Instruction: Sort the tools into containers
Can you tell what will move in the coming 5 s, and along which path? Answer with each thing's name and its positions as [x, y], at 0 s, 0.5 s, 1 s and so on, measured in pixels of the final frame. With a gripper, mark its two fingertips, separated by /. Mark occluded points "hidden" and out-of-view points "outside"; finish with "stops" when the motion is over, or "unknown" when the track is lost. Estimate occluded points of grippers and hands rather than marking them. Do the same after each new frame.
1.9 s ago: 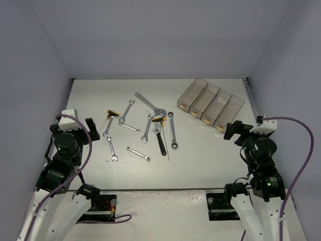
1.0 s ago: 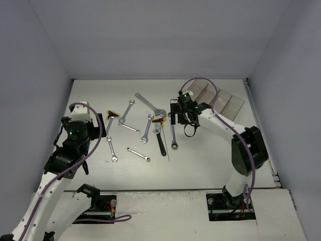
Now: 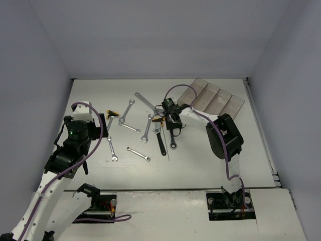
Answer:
large ratcheting box wrench: [172, 130] [174, 127] [178, 119] [186, 102] [190, 96] [189, 98] stops
robot's left gripper: [84, 124]/[103, 122] [84, 124]/[103, 122] [84, 124]/[103, 122] [84, 124]/[103, 122] [85, 124]/[104, 123] [85, 124]/[104, 123] [85, 124]/[104, 123] [84, 124]/[103, 123] [72, 127]/[92, 123] stops
robot's right gripper: [171, 129]/[173, 128] [175, 128]/[176, 128] [176, 117]/[178, 117] [189, 92]/[190, 93] [192, 91]/[194, 91] [191, 93]/[192, 94] [188, 92]/[196, 96] [152, 122]/[161, 117] [140, 152]/[143, 144] [136, 154]/[138, 149] [136, 156]/[138, 152]

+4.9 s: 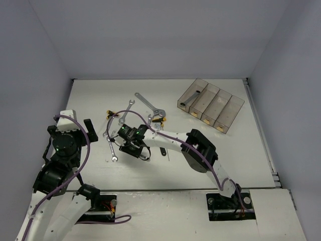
small ratcheting box wrench: [139, 154] [139, 154] [152, 139] [179, 101] [193, 89] [190, 95] hidden [190, 95] stops
robot's left gripper: [71, 127]/[92, 124] [72, 127]/[92, 124] [72, 127]/[92, 124] [72, 127]/[92, 124] [73, 127]/[93, 124] [73, 127]/[93, 124] [96, 119]/[114, 122] [137, 92]/[144, 106] [150, 99]/[151, 112] [153, 100]/[152, 112] [154, 107]/[153, 115]
robot's right gripper: [136, 155]/[138, 151] [137, 156]/[137, 156] [148, 145]/[148, 145] [193, 85]/[193, 85] [192, 90]/[193, 91] [192, 88]/[199, 93] [182, 107]/[191, 106] [194, 129]/[204, 128] [193, 135]/[201, 135] [191, 140]/[200, 140] [192, 141]/[200, 140]

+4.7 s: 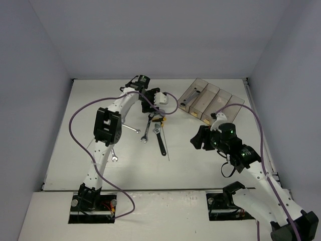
large silver adjustable wrench: [151, 106] [151, 107] [150, 109] [150, 109] [150, 109] [150, 109] [150, 109] [150, 110] [158, 115] [163, 126] [172, 131]
black-handled adjustable wrench: [160, 139] [160, 139] [160, 140] [160, 140] [160, 140] [160, 140] [160, 140] [160, 141] [161, 146] stops
yellow and black T-handle hex key: [163, 133] [164, 133] [164, 135] [164, 136] [164, 136] [164, 136] [164, 136] [164, 136] [166, 142] stops
silver open-end wrench: [147, 129] [147, 131] [146, 138] stops
robot's left gripper: [154, 102]/[153, 113] [152, 111]/[152, 116] [150, 123]/[150, 126] [149, 117]/[150, 124] [131, 98]/[139, 106] [93, 115]/[111, 118] [92, 130]/[110, 132] [91, 129]/[110, 131] [91, 129]/[110, 131] [93, 129]/[111, 131] [95, 129]/[112, 131]
robot's right gripper: [191, 140]/[200, 140] [192, 141]/[200, 140] [193, 140]/[201, 140] [194, 141]/[201, 140] [180, 124]/[189, 121] [154, 112]/[161, 107] [148, 115]/[153, 110] [149, 114]/[150, 113] [158, 119]/[160, 118] [166, 127]/[167, 126] [173, 133]/[175, 131]

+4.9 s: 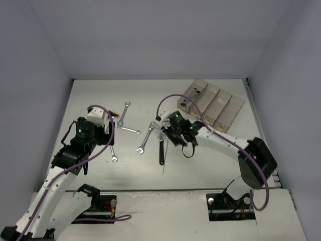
large silver adjustable wrench: [169, 135] [192, 110] [206, 94] [206, 93] [205, 97] stops
robot's right gripper: [172, 137]/[174, 135] [187, 111]/[189, 110] [205, 93]/[207, 94] [205, 92]/[206, 94] [203, 99]/[205, 100] [203, 86]/[211, 90] [164, 125]/[173, 124] [159, 149]/[166, 148] [157, 146]/[164, 146] [154, 141]/[161, 141] [158, 143]/[163, 143]

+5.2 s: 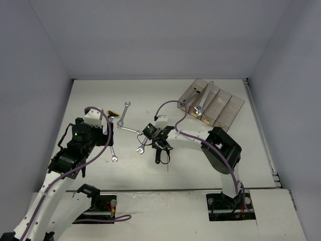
black-handled adjustable wrench: [159, 147] [162, 157] [165, 161] [165, 161] [164, 146] [166, 144] [174, 152] [178, 158] [172, 161] [167, 158] [166, 158]
robot's right gripper: [159, 145]/[161, 145] [162, 156]/[164, 155] [165, 163]/[168, 162] [165, 163]/[167, 162] [165, 149]/[167, 148] [168, 145]/[170, 144] [175, 152]/[177, 151] [180, 159]/[182, 159] [172, 162]/[174, 161] [164, 156]/[170, 155] [163, 152]/[165, 151]

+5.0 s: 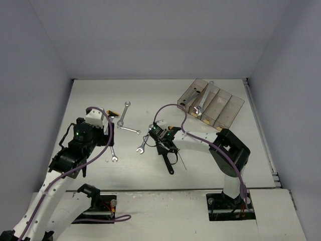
black-handled adjustable wrench: [166, 158] [170, 142] [209, 97] [207, 97] [207, 101] stops
yellow and black T-handle hex key: [172, 141] [172, 141] [172, 141] [172, 141] [172, 141] [172, 141] [172, 141] [175, 138] [228, 107] [230, 115] [229, 115]
robot's right gripper: [163, 152]/[165, 151] [168, 138]/[170, 138] [210, 90]/[212, 91] [209, 92]/[211, 93] [202, 87]/[209, 89] [174, 124]/[180, 122] [168, 135]/[173, 132] [168, 129]/[169, 129] [227, 93]/[228, 93] [234, 109]/[235, 110] [232, 103]/[236, 107]

